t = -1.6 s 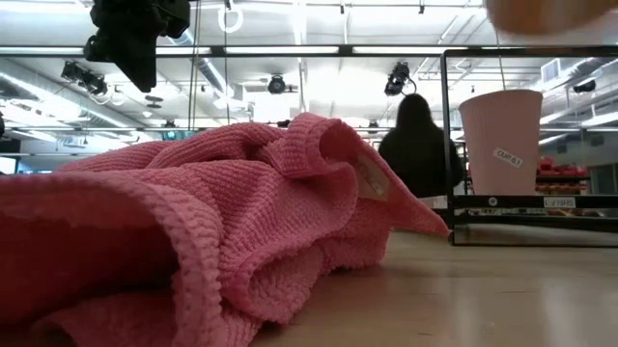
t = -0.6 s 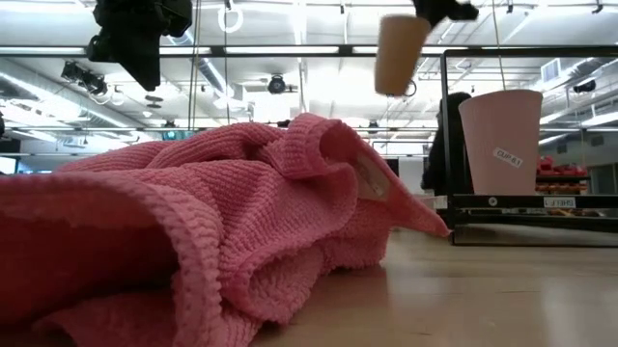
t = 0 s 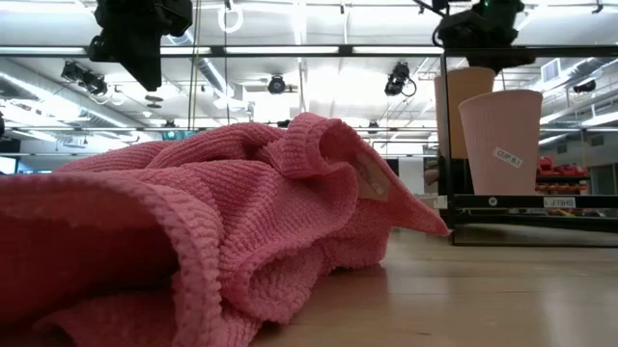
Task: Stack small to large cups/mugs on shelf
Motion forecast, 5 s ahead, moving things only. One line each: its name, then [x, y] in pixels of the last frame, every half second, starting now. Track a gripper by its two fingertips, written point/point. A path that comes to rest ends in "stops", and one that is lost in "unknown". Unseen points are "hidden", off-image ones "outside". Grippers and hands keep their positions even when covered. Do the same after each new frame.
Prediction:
brown paper cup: [465, 114] [465, 130] [465, 146] [463, 149] [461, 149] [461, 154] stops
robot's left gripper: [152, 91]/[156, 87] [153, 91]/[156, 87] [153, 91]/[157, 87] [153, 91]/[157, 87] [153, 91]/[157, 87] [153, 91]/[157, 87] [153, 91]/[157, 87] [153, 91]/[157, 87] [158, 92]/[162, 88] [199, 78]/[204, 74] [155, 103]/[162, 102]
robot's right gripper: [477, 96]/[478, 96] [474, 121]/[474, 121] [477, 123]/[477, 123] [474, 129]/[474, 129] [473, 129]/[475, 129] [469, 127]/[473, 129] [465, 132]/[472, 134] [466, 131]/[473, 134] [477, 122]/[486, 126] [463, 74]/[472, 81] [449, 72]/[456, 80]

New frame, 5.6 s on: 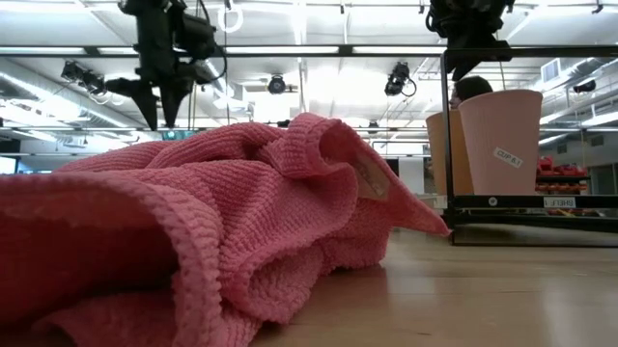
translucent blue tumbler: [179, 172] [179, 172] [188, 167] [232, 145] [276, 123] [317, 111] [341, 141] [343, 150] hidden [341, 165] [341, 165]
robot's left gripper: [154, 130]/[169, 128] [165, 154]/[178, 153] [181, 154]/[181, 153] [227, 105]/[228, 105] [271, 74]/[272, 74] [295, 104]/[296, 104] [317, 133]/[317, 132] [320, 137]/[321, 137] [315, 151]/[315, 151] [318, 150]/[320, 150] [318, 151]/[322, 149]
robot's right gripper: [448, 73]/[456, 81] [449, 73]/[456, 81] [449, 74]/[456, 81] [460, 71]/[467, 79] [465, 64]/[472, 71] [462, 68]/[471, 74] [461, 86]/[469, 90] [447, 98]/[455, 102] stops

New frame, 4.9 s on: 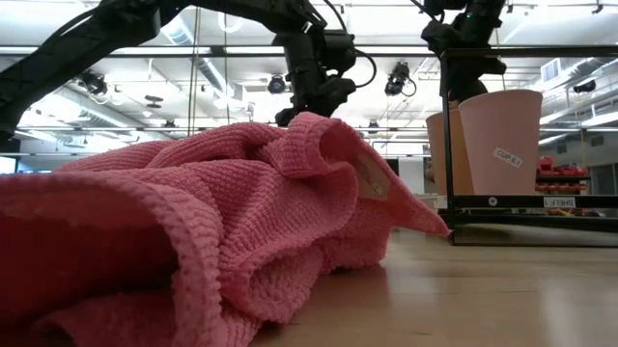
robot's left gripper: [318, 151]/[322, 149] [314, 152]/[322, 149] [302, 144]/[313, 138] [278, 111]/[288, 106] [239, 144]/[247, 143] [222, 157]/[227, 156] [201, 162]/[206, 161] [209, 164]/[213, 163] [213, 164]/[217, 162] [218, 163]/[222, 162] [220, 163]/[224, 162]
robot's right gripper: [442, 97]/[451, 101] [442, 96]/[450, 100] [416, 83]/[423, 90] [386, 95]/[393, 102] [355, 108]/[362, 114] [351, 124]/[358, 129] [351, 125]/[359, 130] [350, 133]/[358, 138] [350, 144]/[358, 148] stops

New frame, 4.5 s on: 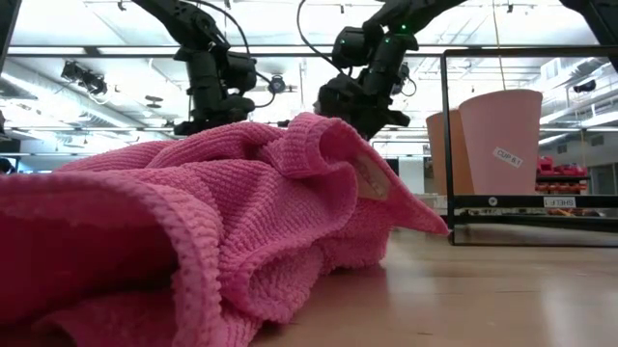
translucent blue tumbler: hidden hidden hidden hidden [350, 167] [351, 167] [351, 167] [373, 123] [400, 105] [425, 144] [428, 153]
robot's left gripper: [218, 163]/[222, 162] [220, 163]/[224, 162] [220, 163]/[224, 162] [223, 162]/[227, 161] [223, 162]/[226, 161] [225, 162]/[228, 161] [225, 162]/[228, 161] [227, 162]/[229, 161] [229, 161]/[231, 161] [237, 160]/[239, 159] [238, 159]/[239, 159]
robot's right gripper: [354, 146]/[359, 148] [351, 144]/[355, 146] [357, 160]/[364, 164] [355, 160]/[362, 163] [343, 145]/[353, 151] [355, 149]/[364, 153] [359, 152]/[360, 152] [361, 93]/[361, 93] [419, 78]/[420, 78] [440, 121]/[440, 121] [439, 131]/[439, 131]

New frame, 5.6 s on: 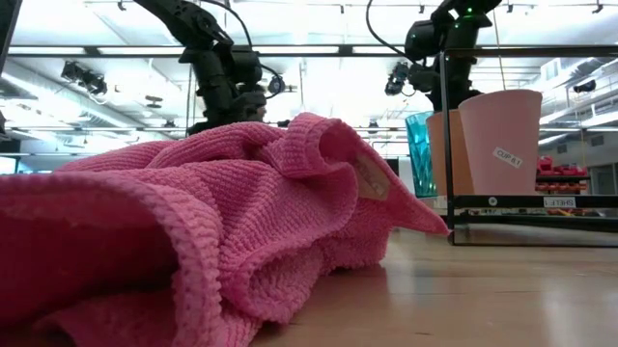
robot's left gripper: [238, 159]/[239, 159] [238, 159]/[239, 159] [238, 159]/[239, 159] [237, 160]/[240, 159] [237, 160]/[240, 159] [250, 148]/[252, 146] [297, 27]/[298, 25] outside outside outside outside
robot's right gripper: [439, 132]/[442, 133] [438, 132]/[440, 133] [437, 132]/[440, 132] [436, 131]/[442, 133] [431, 116]/[440, 119] [443, 67]/[450, 72] outside outside outside outside outside

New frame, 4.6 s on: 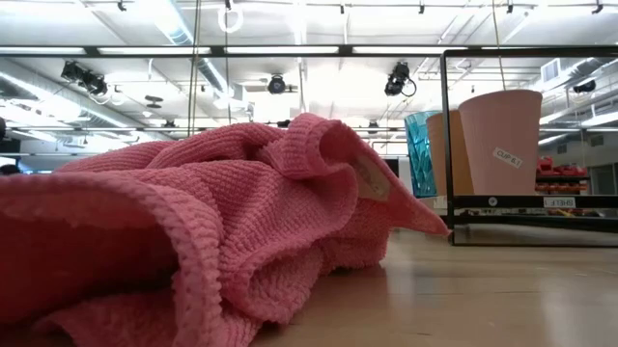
robot's left gripper: outside outside outside outside outside outside [156, 25]/[155, 22] [156, 67]/[155, 65] [157, 63]/[157, 60] [164, 48]/[163, 45] [166, 64]/[165, 62]
robot's right gripper: outside outside outside outside outside outside/[489, 13] [482, 36]/[477, 51] [467, 92]/[467, 105] [467, 103]/[468, 117] [468, 100]/[468, 112] [474, 115]/[480, 123]

